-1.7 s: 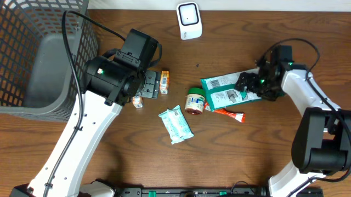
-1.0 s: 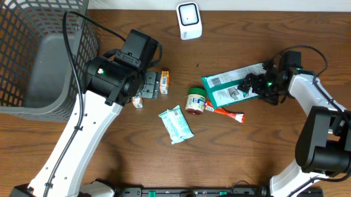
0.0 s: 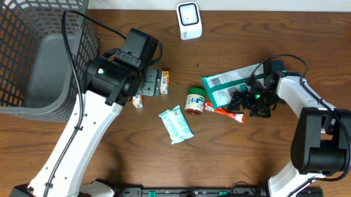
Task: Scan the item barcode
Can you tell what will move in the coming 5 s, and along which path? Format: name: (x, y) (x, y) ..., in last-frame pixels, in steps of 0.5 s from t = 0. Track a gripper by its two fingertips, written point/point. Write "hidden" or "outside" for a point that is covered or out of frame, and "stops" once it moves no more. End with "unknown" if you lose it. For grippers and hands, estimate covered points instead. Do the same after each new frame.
red stick sachet: (225, 112) (223, 114) (222, 117) (221, 118) (223, 124) (219, 103) (213, 85) (209, 73) (205, 62) (200, 51) (198, 48)
robot's left gripper: (127, 77)/(153, 81) (127, 76)/(154, 80) (127, 76)/(154, 80) (127, 76)/(154, 80) (128, 74)/(154, 78) (130, 68)/(155, 66) (151, 74)/(171, 74) (171, 72)/(190, 79) (186, 67)/(204, 77) (194, 70)/(206, 78) (194, 71)/(203, 76)
robot's right gripper: (228, 108)/(249, 113) (219, 113)/(234, 112) (217, 122)/(228, 120) (220, 122)/(224, 121) (225, 129)/(225, 129) (220, 108)/(220, 108) (213, 92)/(213, 92) (204, 71)/(204, 71) (200, 61)/(200, 61) (195, 61)/(195, 61) (192, 60)/(192, 60)

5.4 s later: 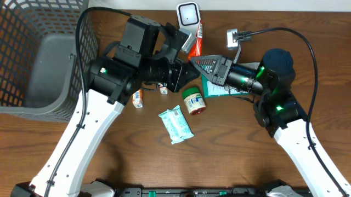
red stick sachet: (196, 47) (184, 45) (171, 43) (170, 29) hidden hidden (186, 2) (185, 2) (190, 2) (193, 3) (205, 19)
robot's left gripper: (196, 71)/(198, 73) (183, 68)/(186, 69) (172, 71)/(175, 72) (170, 49)/(173, 50) (163, 18)/(166, 20) (172, 16)/(174, 19) (167, 18)/(168, 21) (163, 17)/(164, 20) (163, 16)/(164, 19) (165, 17)/(166, 20) (194, 27)/(196, 30)
robot's right gripper: (191, 60)/(191, 60) (190, 63)/(199, 64) (217, 78)/(233, 82) (237, 74)/(263, 78) (238, 77)/(266, 80) stops

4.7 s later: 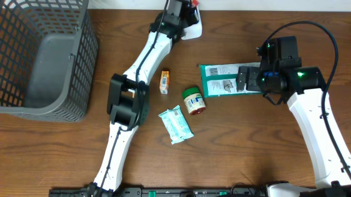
red stick sachet: (194, 3) (212, 30) (244, 53) (263, 63) (256, 54) (256, 55) (256, 55) (255, 54) (255, 54) (263, 65) (284, 91)
robot's left gripper: (172, 20)/(173, 22) (205, 46)/(207, 48) (239, 71)/(242, 72) (258, 79)/(259, 80) (253, 72)/(253, 72) (252, 72)/(253, 72) (252, 72)/(253, 72) (252, 72)/(253, 72) (252, 72)/(253, 72) (245, 69)/(253, 73) (213, 67)/(230, 72)
robot's right gripper: (237, 78)/(265, 81) (237, 78)/(265, 81) (262, 73)/(292, 80) (275, 71)/(290, 77) (261, 64)/(273, 67) (260, 61)/(268, 62) (258, 57)/(263, 57) (251, 56)/(259, 57) (251, 54)/(257, 54) (251, 54)/(251, 54) (289, 95)/(289, 95)

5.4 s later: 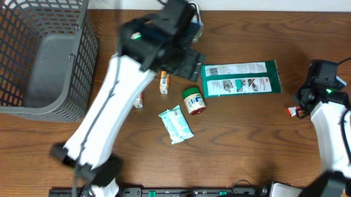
red stick sachet: (307, 107) (319, 109) (327, 117) hidden (327, 117) stops
green and white glove packet: (240, 79) (240, 79) (240, 79) (240, 79) (240, 79) (240, 79) (243, 80) (248, 83) (249, 85) (250, 88) (247, 92)
robot's left gripper: (174, 62)/(199, 70) (158, 61)/(184, 69) (153, 60)/(180, 68) (142, 59)/(170, 65) (96, 57)/(125, 54) (92, 57)/(120, 53) stops
robot's right gripper: (313, 104)/(313, 104) (308, 98)/(331, 112) (296, 88)/(322, 100) (232, 81)/(253, 84) (196, 91)/(218, 85) (213, 62)/(214, 62) (208, 64)/(208, 64) (218, 93)/(219, 93) (222, 83)/(232, 82) (235, 62)/(248, 63) (227, 89)/(234, 90)

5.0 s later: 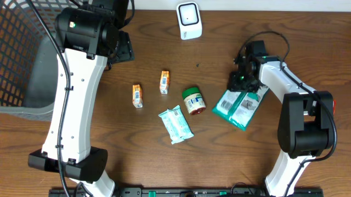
green and white glove packet: (247, 92) (239, 97) stops
robot's left gripper: (91, 57)/(120, 52) (91, 57)/(120, 52) (91, 57)/(120, 52) (94, 46)/(125, 41) (182, 62)/(183, 63) (211, 79)/(212, 79) (220, 85)/(221, 85) (222, 92)/(223, 92) stops
robot's right gripper: (227, 89)/(234, 90) (215, 87)/(229, 89) (243, 82)/(261, 87) (248, 100)/(265, 106) (254, 100)/(269, 108) (250, 108)/(265, 115) (248, 106)/(263, 113) (249, 105)/(264, 112) (248, 104)/(261, 110) (243, 108)/(251, 112) (243, 107)/(250, 110)

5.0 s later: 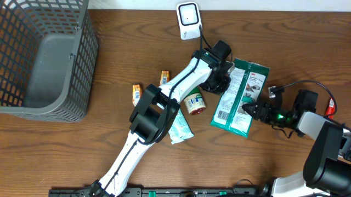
green and white glove packet: (240, 97) (240, 97) (240, 96) (247, 90) (251, 82) (237, 73) (216, 67) (197, 54) (178, 41) (165, 30) (157, 22)
robot's left gripper: (223, 93)/(224, 93) (223, 93)/(224, 93) (223, 92)/(224, 92) (220, 58)/(222, 58) (154, 40)/(161, 40) (96, 36)/(120, 32) (93, 45)/(122, 39) stops
robot's right gripper: (243, 107)/(250, 110) (237, 106)/(243, 108) (240, 106)/(242, 107) (242, 109)/(242, 109) (250, 95)/(250, 95) (237, 93)/(237, 93) (226, 93)/(226, 93) (217, 75)/(217, 75) (204, 59)/(204, 59) (185, 44)/(185, 44) (168, 17)/(168, 17)

